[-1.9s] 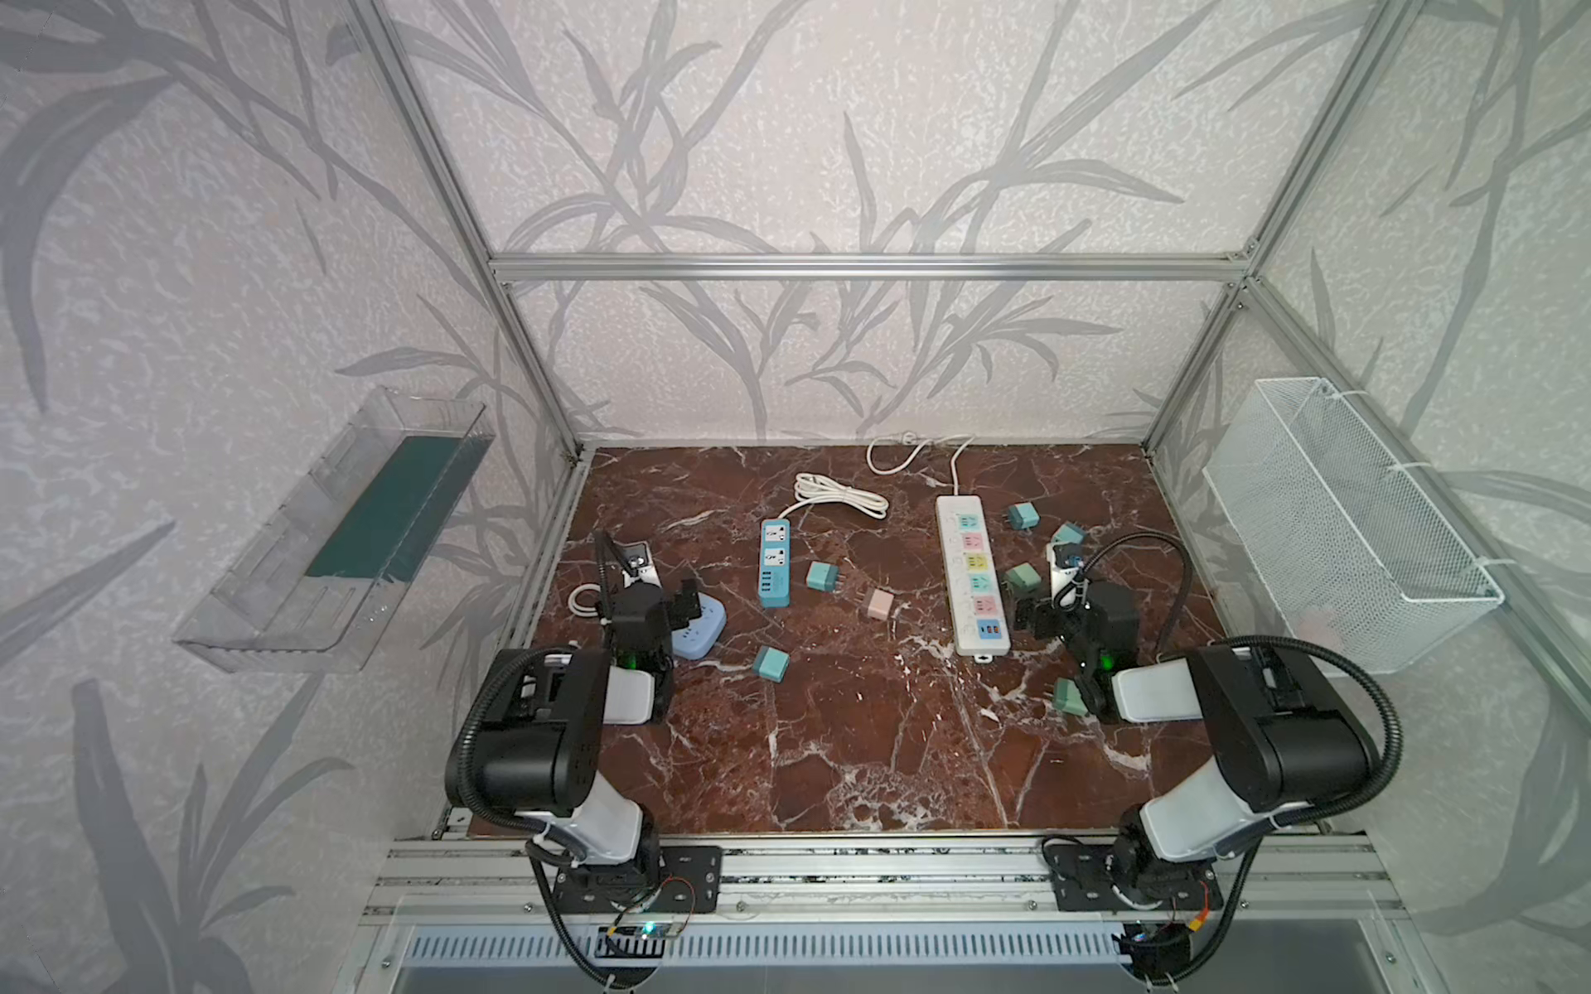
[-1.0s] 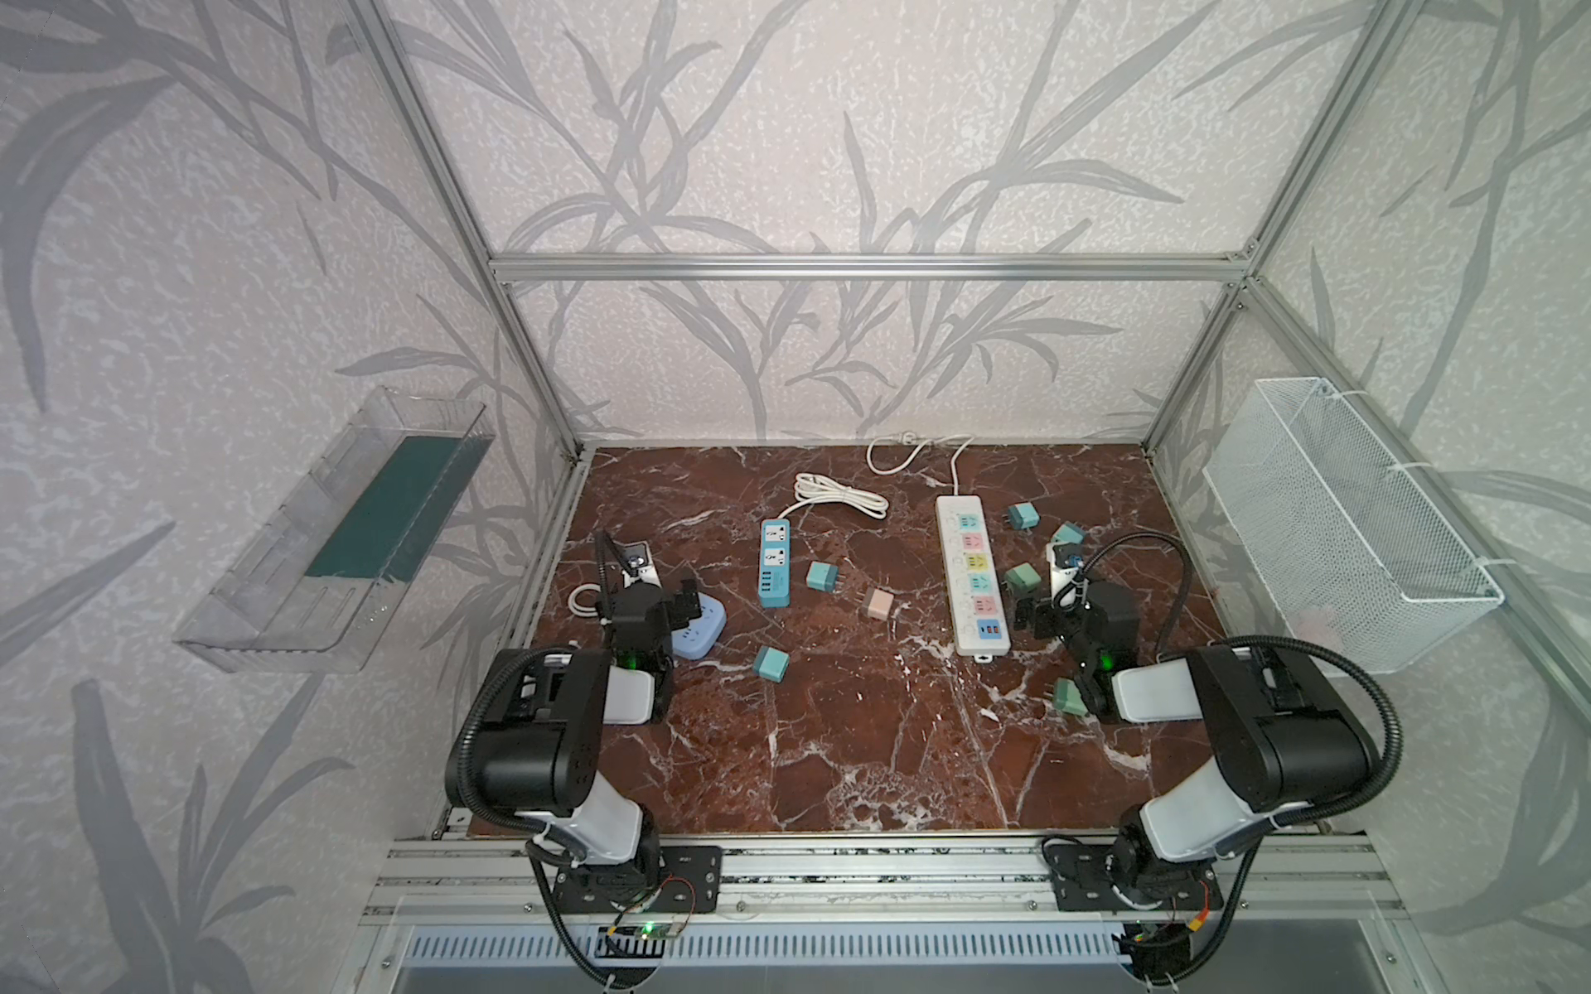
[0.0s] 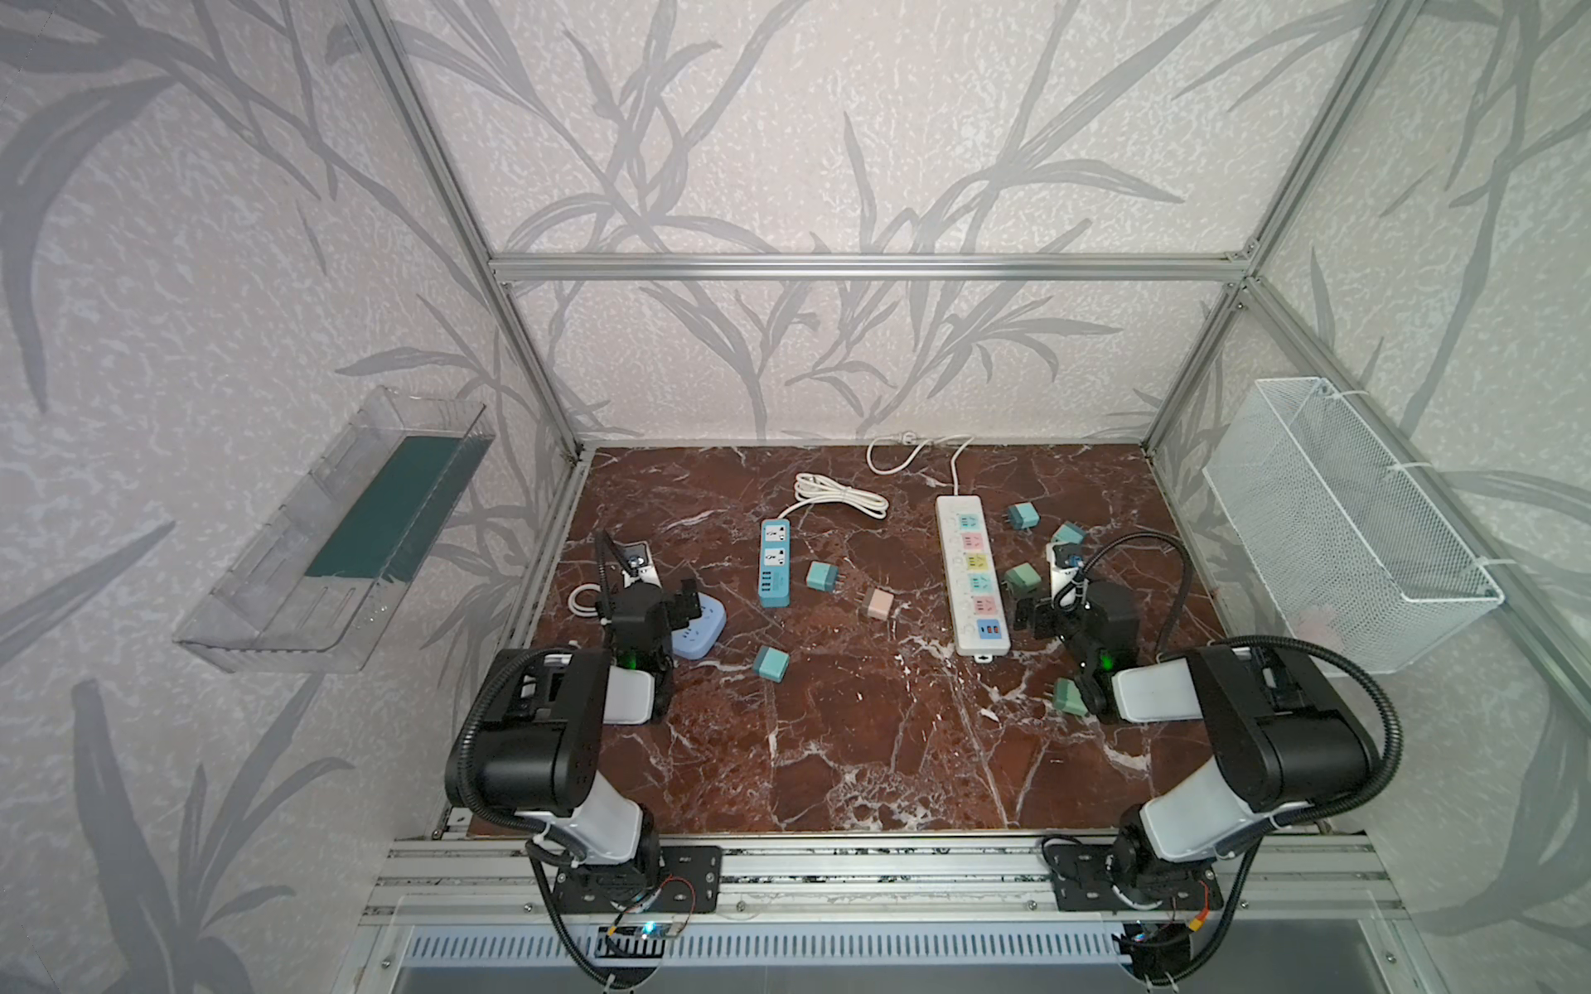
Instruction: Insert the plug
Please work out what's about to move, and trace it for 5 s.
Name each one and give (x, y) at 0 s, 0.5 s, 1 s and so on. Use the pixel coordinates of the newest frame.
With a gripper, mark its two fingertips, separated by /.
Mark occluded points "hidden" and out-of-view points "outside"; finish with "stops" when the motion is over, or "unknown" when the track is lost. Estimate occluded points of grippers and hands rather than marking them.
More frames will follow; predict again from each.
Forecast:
blue square power socket: (689, 624) (689, 624) (689, 624) (689, 624) (693, 632) (715, 675) (729, 701) stops
robot's left gripper: (621, 583)/(681, 573) (578, 515)/(641, 486) (602, 561)/(651, 527) (642, 598)/(685, 569) (652, 605)/(691, 579) (676, 650)/(713, 619) (695, 664)/(729, 628) (665, 594)/(707, 557) (672, 618)/(711, 581) (675, 614)/(714, 579) (716, 619)/(757, 594)
robot's right gripper: (1012, 584)/(1067, 573) (1008, 507)/(1071, 501) (996, 569)/(1050, 576) (985, 585)/(1037, 586) (978, 590)/(1030, 587) (978, 590)/(1031, 586) (890, 655)/(938, 631) (784, 667)/(820, 636) (776, 674)/(808, 645) (788, 662)/(810, 646) (833, 672)/(872, 653)

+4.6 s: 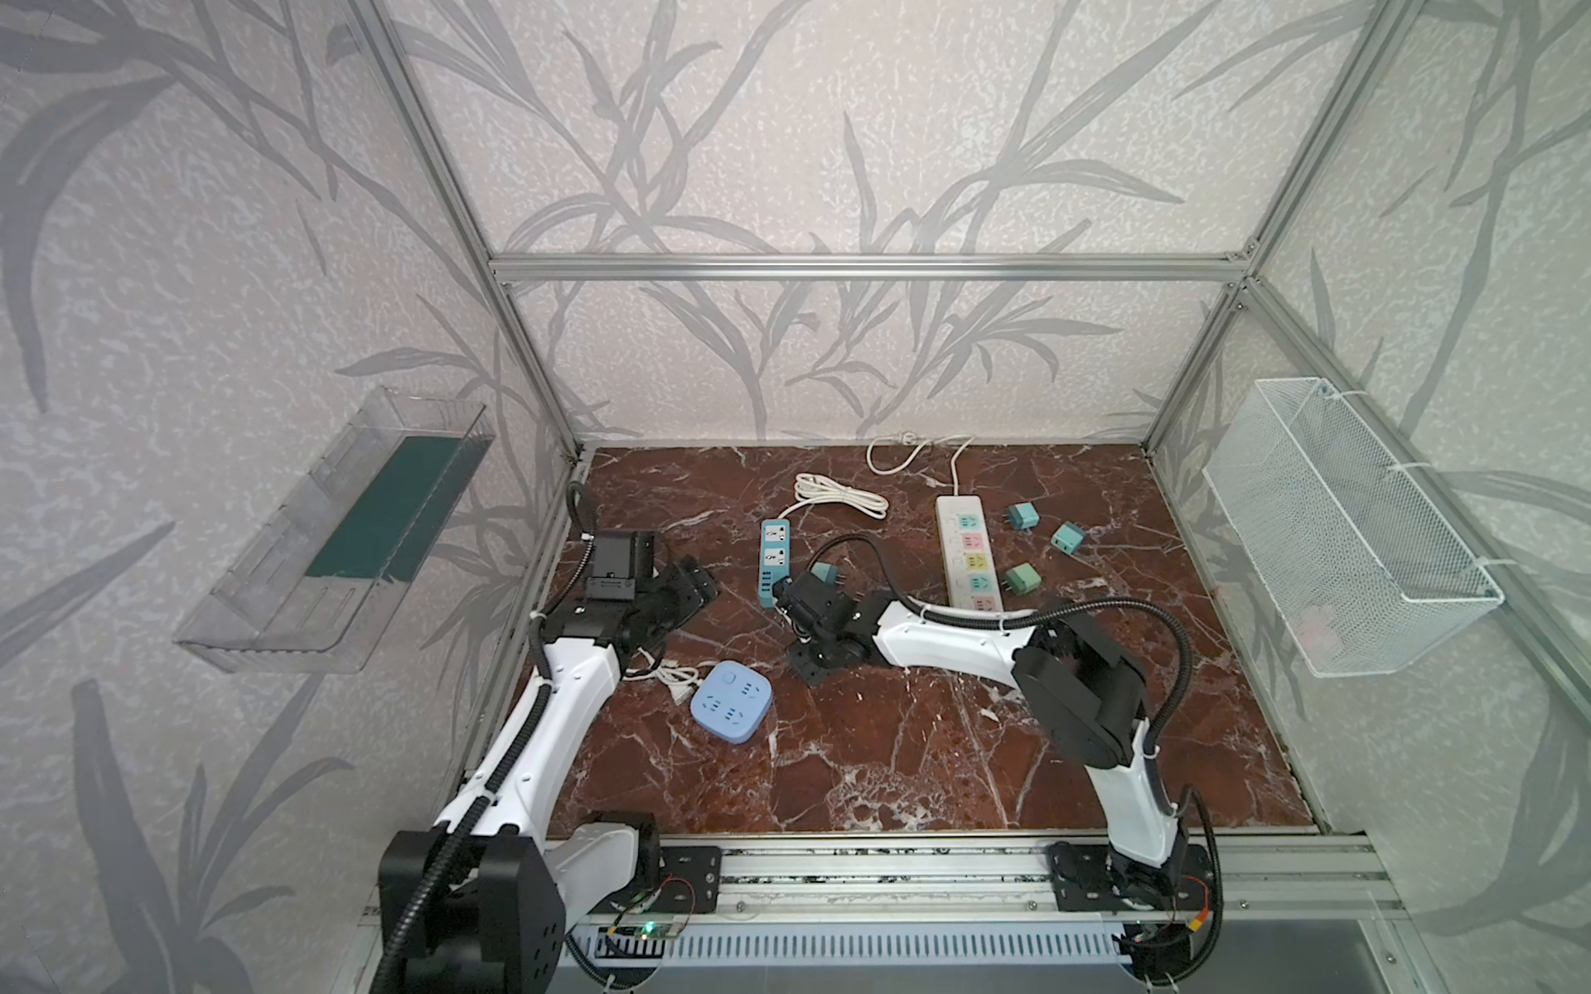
teal cube plug: hidden hidden (843, 663) (840, 666) (840, 666) hidden (883, 641) (888, 643) (899, 631) (915, 606) (925, 596)
robot's left gripper: (677, 613)/(715, 579) (722, 617)/(765, 594) (812, 613)/(854, 626) (825, 644)/(859, 666) (829, 658)/(858, 676) (834, 663)/(853, 674) (871, 638)/(885, 661) (890, 628)/(902, 653) (891, 629)/(902, 654) (871, 612)/(893, 647) (748, 667)/(765, 667)
robot's right gripper: (797, 664)/(818, 648) (839, 663)/(878, 646) (939, 625)/(982, 618) (956, 632)/(1003, 624) (956, 634)/(1002, 626) (962, 632)/(1004, 624) (952, 621)/(967, 617) (896, 640)/(918, 630) (880, 636)/(892, 631) (889, 626)/(898, 622) (925, 590)/(936, 587)

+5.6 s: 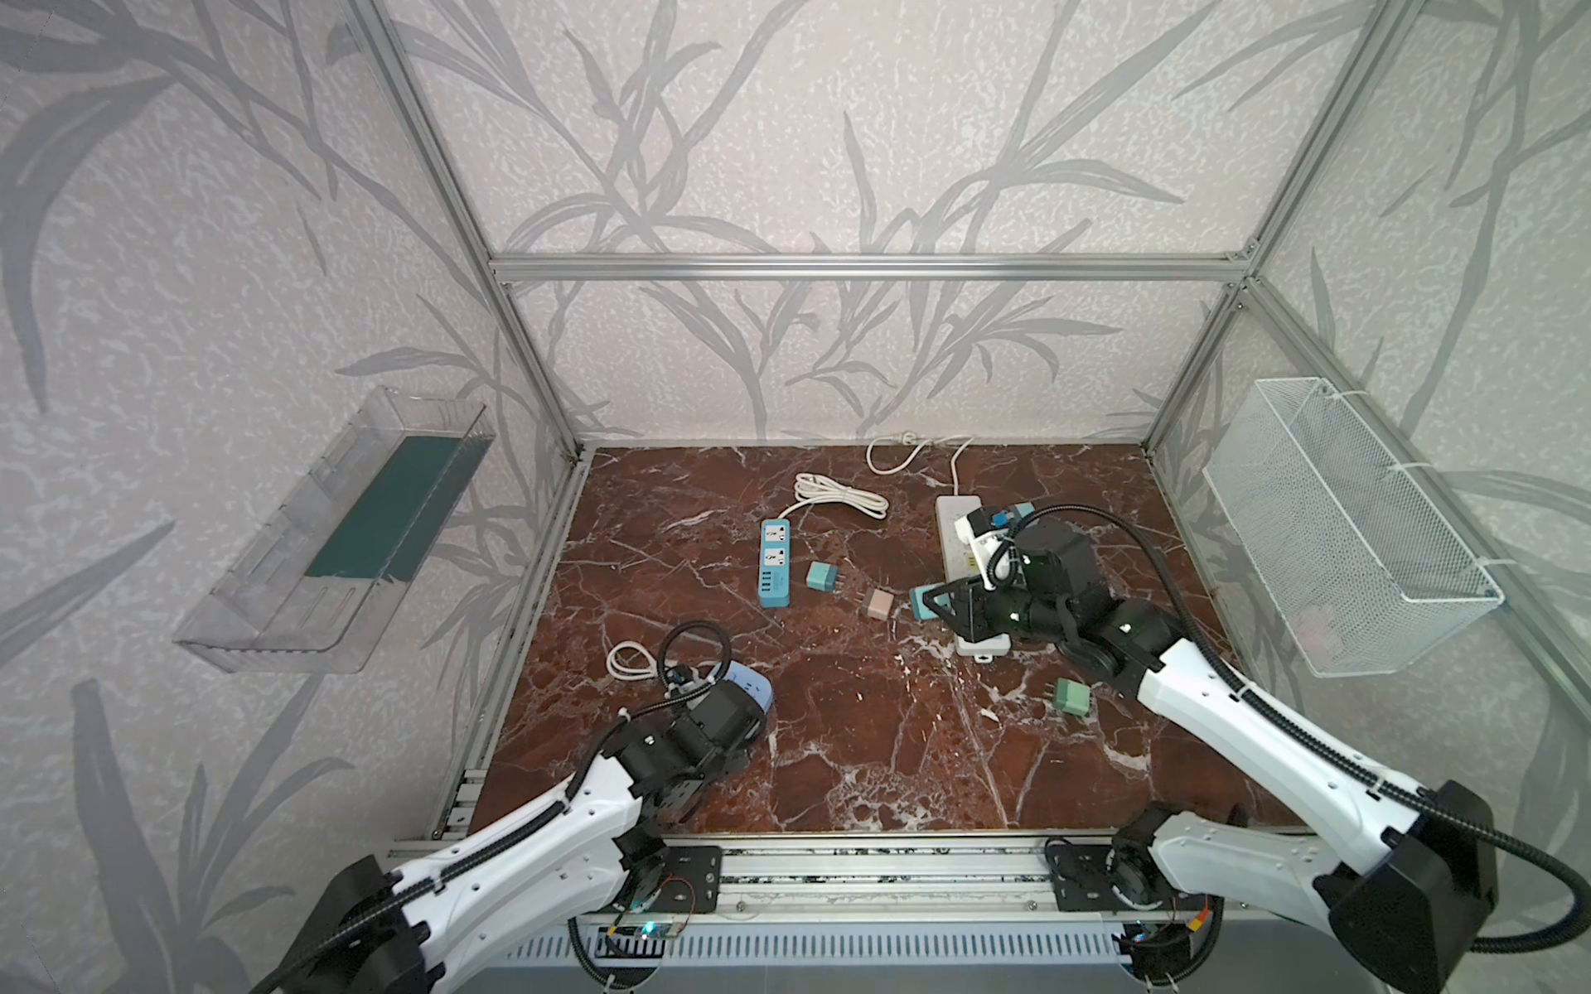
blue square power socket: (736, 698) (743, 676) hidden (741, 661) (744, 662) (768, 665) stops
teal cube plug: (925, 601) (927, 601) (935, 602) (935, 604) (929, 608) (890, 617) hidden hidden hidden hidden hidden
robot's left gripper: (725, 749)/(725, 749) (760, 714)/(760, 714) (806, 642)/(806, 642) (673, 637)/(673, 637) (682, 662)/(682, 662) (721, 678)/(721, 678) (697, 626)/(742, 592) (657, 595)/(706, 552) (662, 616)/(706, 572) stops
robot's right gripper: (925, 597)/(936, 594) (927, 596)/(938, 593) (937, 598)/(948, 595) (934, 600)/(945, 597) (931, 603)/(942, 600) (895, 613)/(907, 609) (816, 625)/(830, 620) (782, 622)/(796, 618) (776, 632)/(790, 629) (767, 629)/(780, 625) (759, 628)/(773, 624)

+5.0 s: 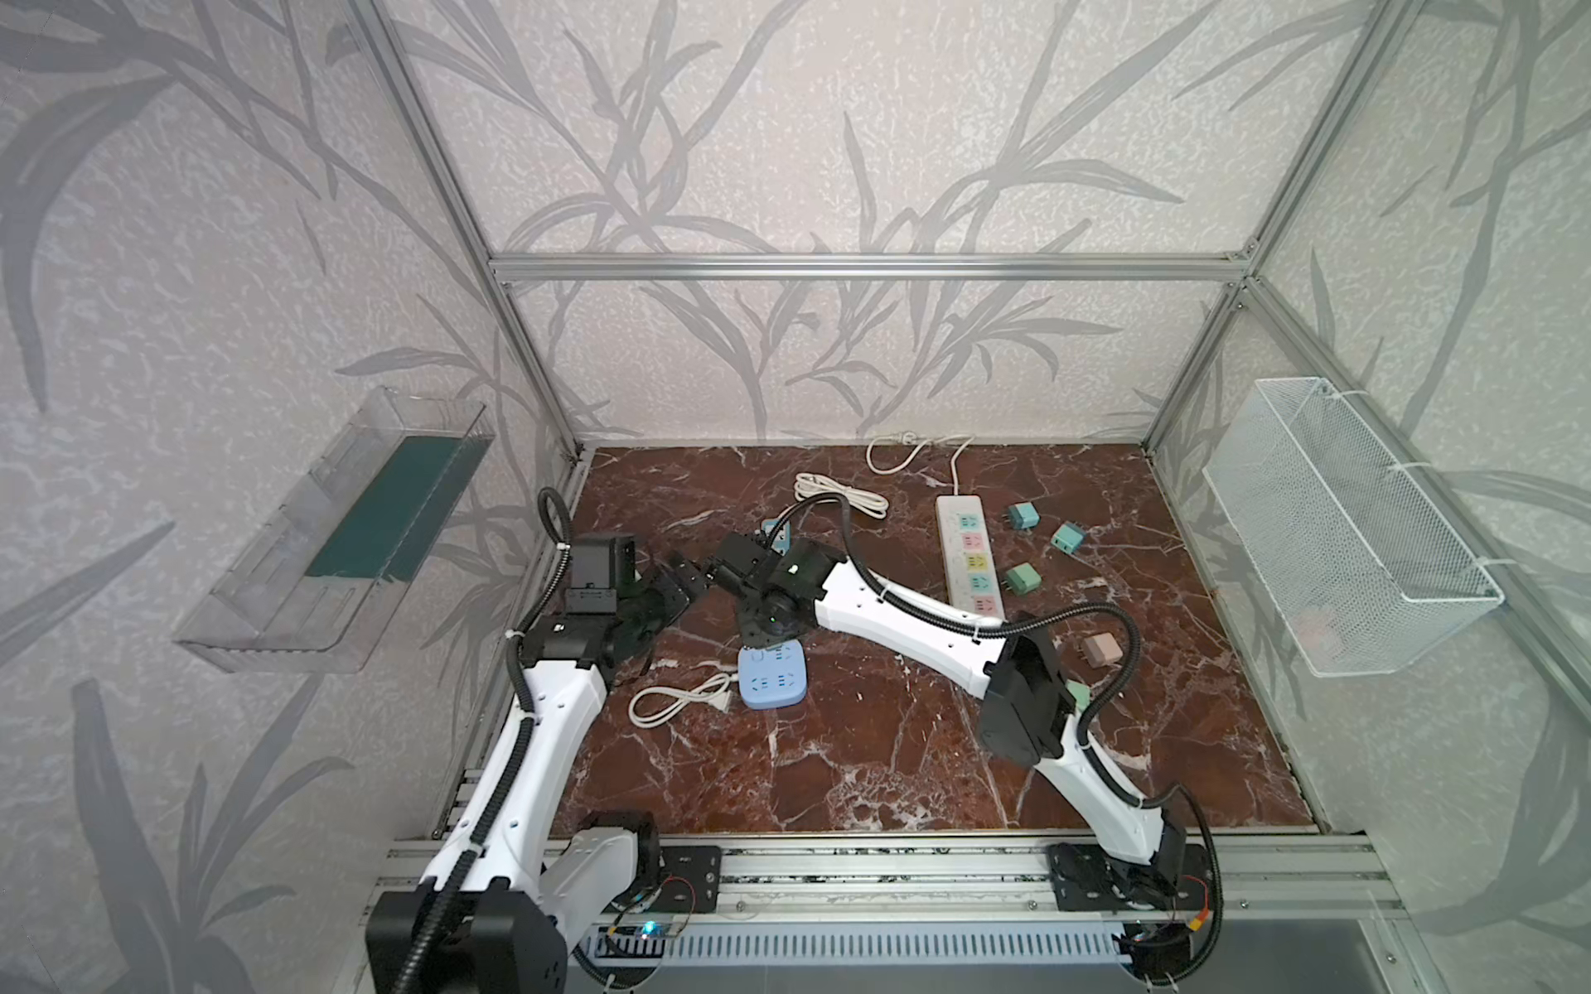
robot's right gripper: (759, 628)/(773, 624) (766, 635)/(780, 631) (767, 640)/(781, 636) (773, 635)/(787, 632) (772, 636)/(786, 632) (778, 635)/(792, 631) (782, 640)/(796, 637) (756, 620)/(788, 612) (794, 622)/(823, 615) (793, 636)/(818, 628) (832, 630)/(847, 627)

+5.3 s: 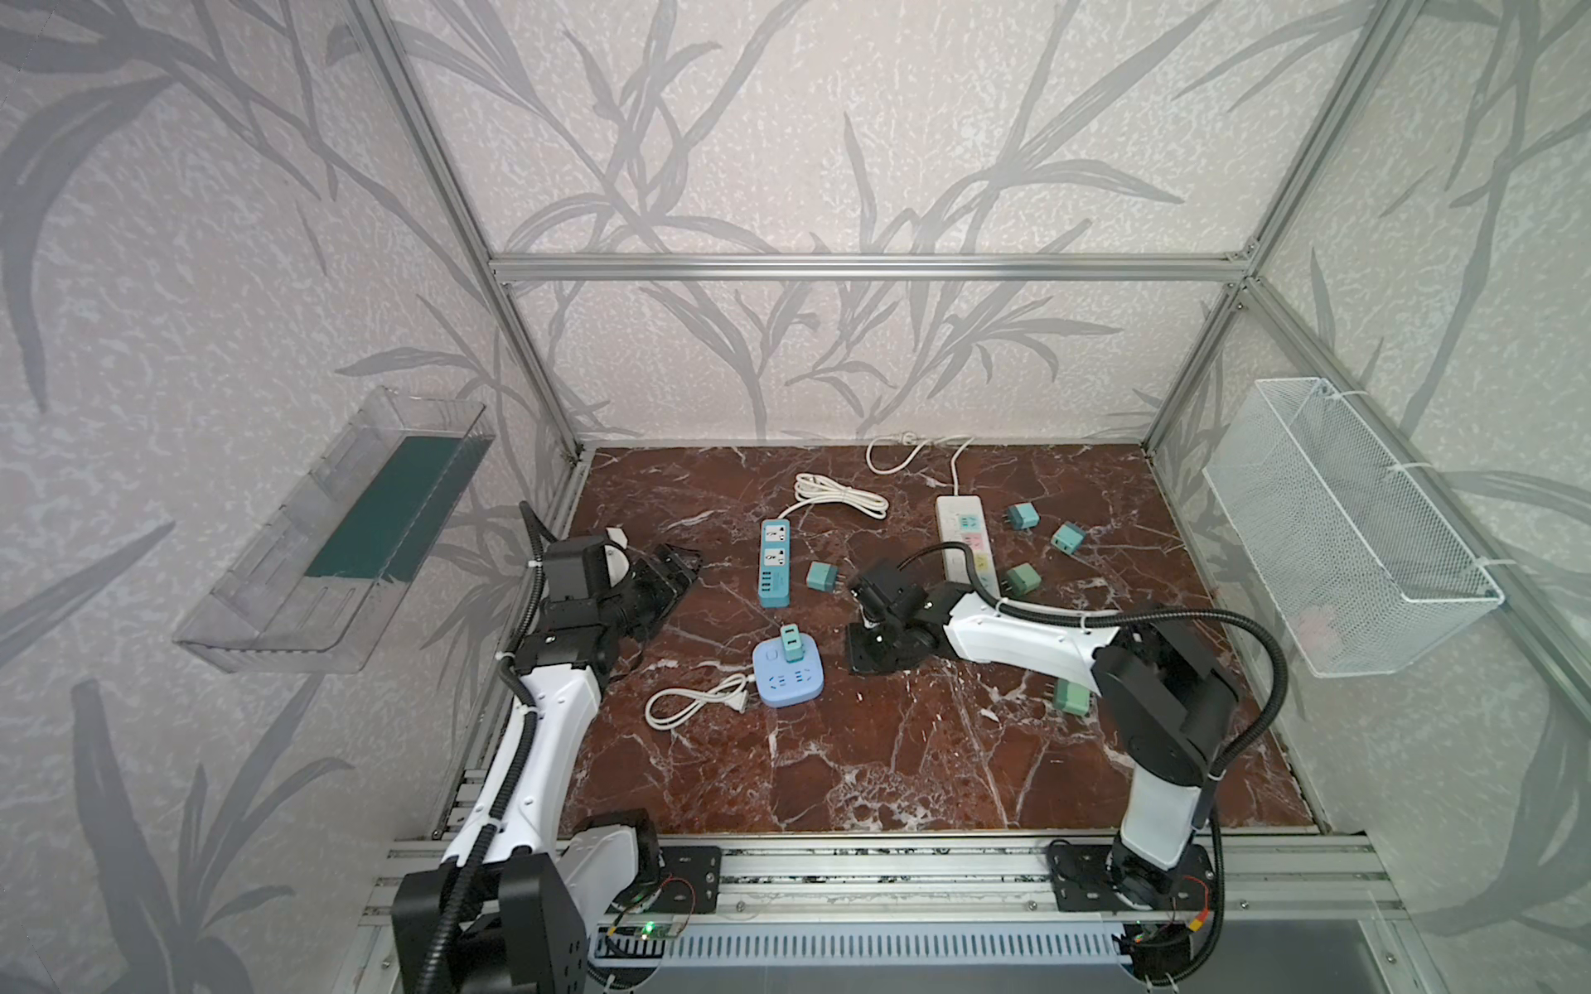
blue square power socket: (788, 671) (738, 677) (692, 682) (684, 683) (684, 683) (684, 683) (684, 683) (684, 683) (684, 683) (684, 683) hidden
teal cube plug: (793, 646) (743, 650) (697, 655) (689, 656) (689, 656) (689, 656) (689, 656) (689, 656) hidden hidden hidden
teal power strip: (773, 562) (773, 562) (773, 562) (773, 562) (771, 562) (772, 593) (783, 629) stops
robot's left gripper: (679, 591)/(704, 556) (681, 587)/(705, 553) (677, 593)/(705, 558) (727, 556)/(779, 533) (753, 567)/(794, 559) (767, 595)/(791, 591) (766, 657)/(816, 646) (786, 553)/(840, 540) (790, 585)/(839, 557) (829, 592)/(854, 558) (826, 591)/(843, 561)
robot's right gripper: (850, 664)/(851, 664) (786, 680)/(786, 680) (754, 663)/(766, 664) (859, 580)/(900, 569) (873, 591)/(911, 576) (914, 599)/(952, 586) (936, 614)/(975, 600) (958, 615)/(1001, 601) (961, 589)/(1004, 582) (979, 589)/(1022, 585) (975, 596)/(1017, 591)

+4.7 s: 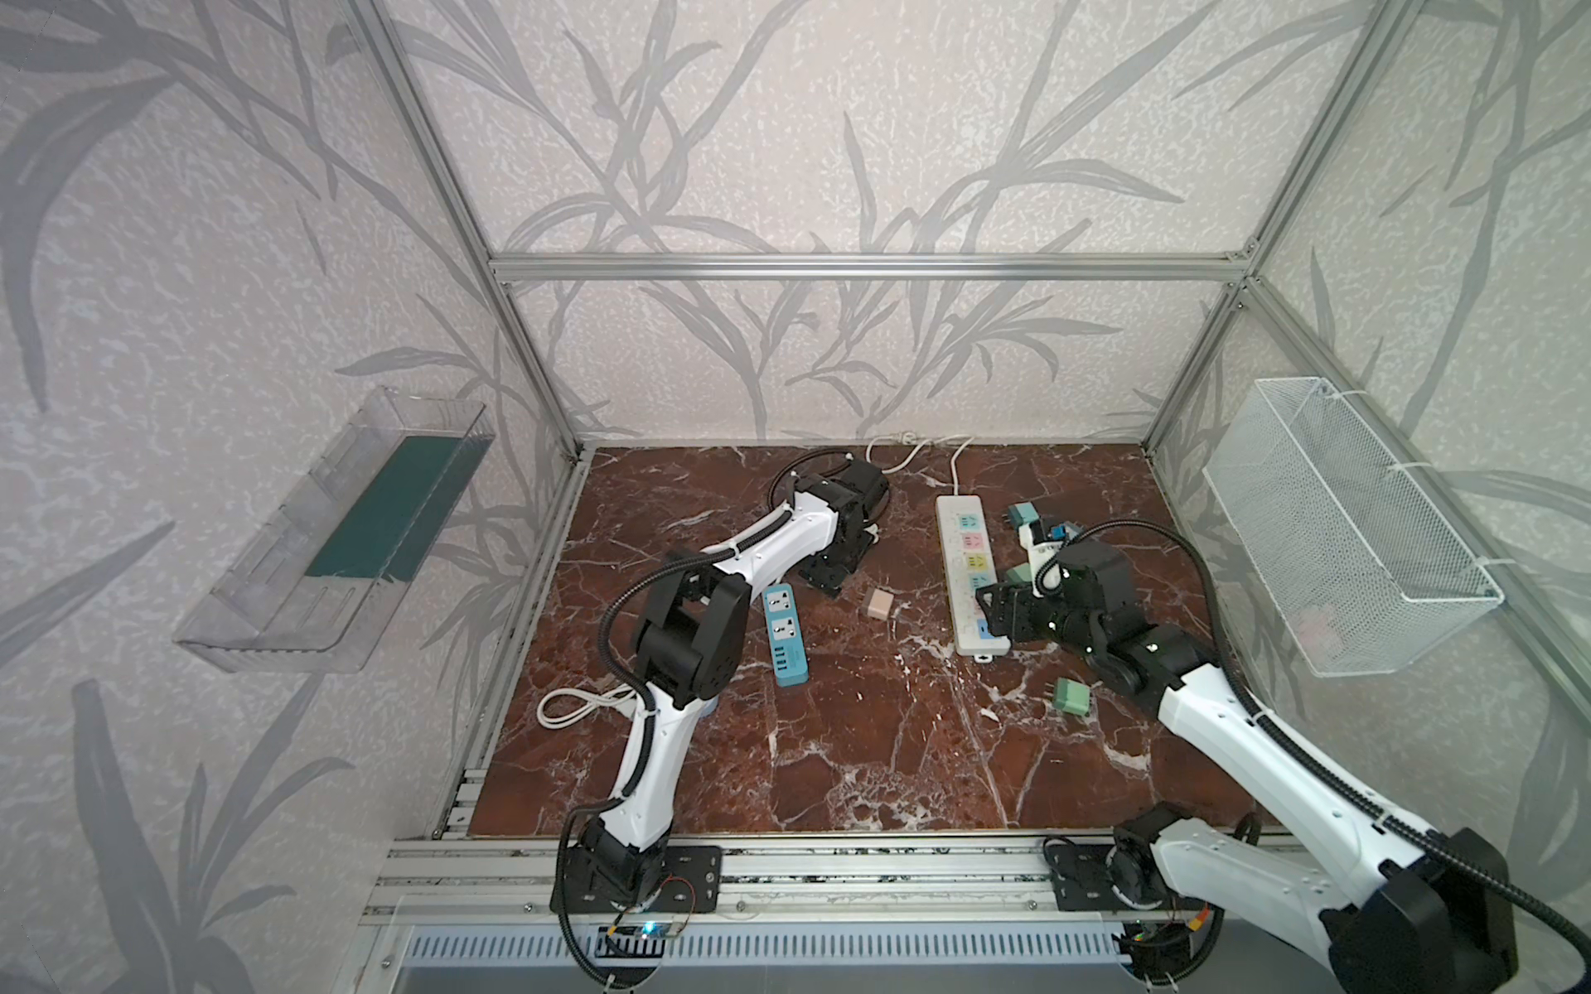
robot's left gripper: (829, 588)/(849, 556) (822, 588)/(839, 559) (817, 587)/(829, 570) (840, 581)/(863, 577) (858, 686)/(880, 697) (849, 694)/(883, 711) (855, 696)/(876, 707) (895, 669)/(911, 689) (915, 653)/(931, 674) stops
robot's right gripper: (978, 593)/(1020, 588) (974, 597)/(1016, 592) (975, 597)/(1015, 593) (986, 592)/(1026, 589) (1018, 612)/(1061, 613) (1012, 637)/(1053, 638) (1003, 639)/(1029, 640) (934, 635)/(956, 628) (903, 659)/(915, 653) stops

